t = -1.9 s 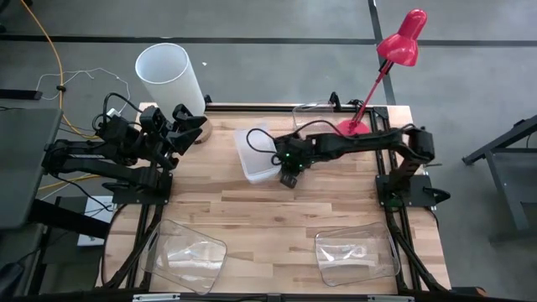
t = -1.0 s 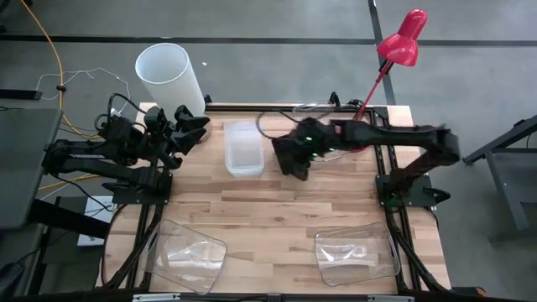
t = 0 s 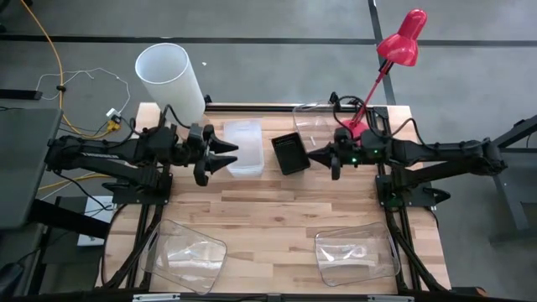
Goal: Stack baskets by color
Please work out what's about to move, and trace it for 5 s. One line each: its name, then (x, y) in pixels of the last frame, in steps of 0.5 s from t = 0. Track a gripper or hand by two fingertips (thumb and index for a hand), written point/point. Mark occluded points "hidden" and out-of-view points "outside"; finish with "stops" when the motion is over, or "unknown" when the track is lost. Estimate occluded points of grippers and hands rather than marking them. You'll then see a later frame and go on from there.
clear plastic basket: (357, 254) (357, 254) (357, 254) (357, 254) (349, 251) (332, 223) (320, 165) (313, 118) (322, 116) (319, 120) (315, 122)
robot's right gripper: (307, 155)/(307, 155) (308, 177)/(307, 175) (353, 230)/(351, 216) (353, 239)/(352, 225) (352, 230)/(352, 229) (329, 221)/(329, 220) (326, 113)/(326, 113) (337, 119)/(337, 119) (344, 115)/(344, 115) (340, 117)/(340, 117) (335, 120)/(335, 120)

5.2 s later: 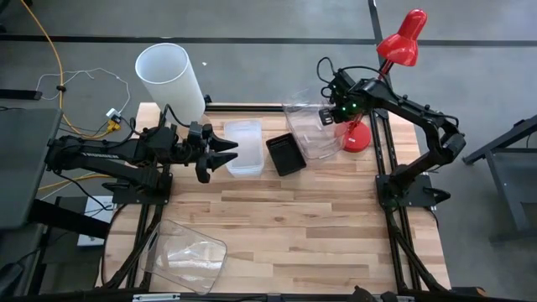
clear plastic basket: (185, 257) (185, 257) (185, 257) (185, 257) (185, 257) (185, 257) (185, 257) (206, 226) (240, 174) (275, 122) (298, 102)
robot's left gripper: (238, 145)/(238, 154) (238, 145)/(238, 154) (238, 145)/(238, 154) (238, 145)/(237, 153) (226, 191)/(223, 202) (192, 218)/(188, 229) (192, 225)/(189, 235) (197, 234)/(195, 240) (223, 204)/(223, 204) (264, 106)/(264, 106) (287, 108)/(287, 108)
robot's right gripper: (333, 121)/(334, 121) (332, 121)/(341, 117) (325, 131)/(331, 125) (315, 154)/(316, 146) (316, 152)/(316, 144) (315, 154)/(316, 147) (315, 155)/(316, 148) (315, 155)/(316, 148) (316, 152)/(316, 145) (340, 130)/(336, 122) (349, 123)/(344, 115)

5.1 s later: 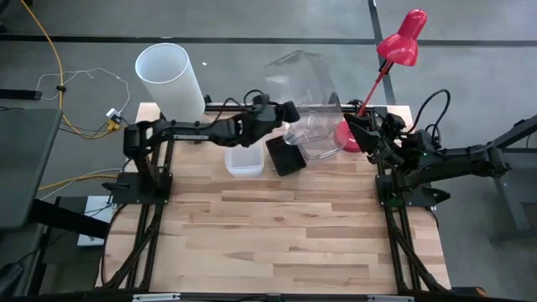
clear plastic basket: (302, 98) (307, 105) (311, 112) (313, 117) (318, 118) (319, 125) stops
robot's left gripper: (292, 106)/(292, 106) (307, 115)/(307, 115) (299, 123)/(299, 123) (300, 130)/(300, 130) (299, 132)/(303, 131) (297, 126)/(305, 124) (301, 95)/(309, 100) (252, 136)/(252, 137) (223, 169)/(223, 169) (209, 164)/(209, 164) (212, 170)/(212, 170)
robot's right gripper: (349, 123)/(345, 114) (350, 127)/(345, 117) (350, 127)/(346, 116) (349, 127)/(345, 117) (349, 127)/(345, 116) (349, 127)/(345, 116) (348, 127)/(344, 117) (338, 133)/(336, 122) (336, 134)/(334, 124) (331, 138)/(329, 129) (331, 137)/(329, 129)

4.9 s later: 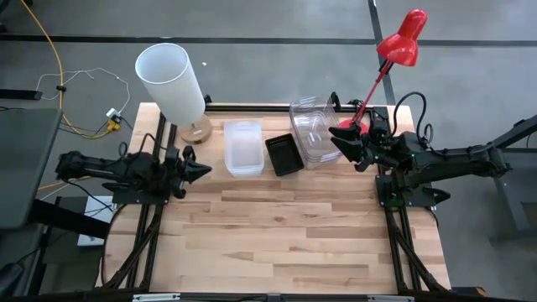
robot's right gripper: (331, 137)/(329, 129) (331, 138)/(329, 129) (332, 138)/(331, 128) (351, 142)/(350, 131) (355, 147)/(355, 139) (345, 156)/(345, 155) (339, 160)/(339, 160) (337, 166)/(337, 166) stops

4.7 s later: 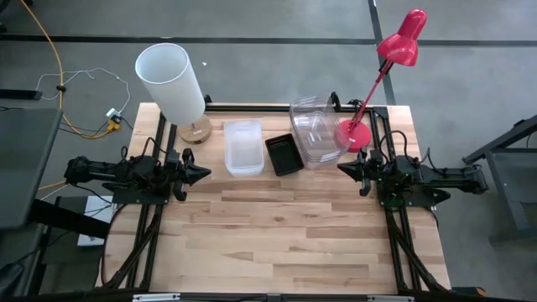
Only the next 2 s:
human hand: outside outside outside (3, 286)/(20, 266) (11, 292)/(28, 275)

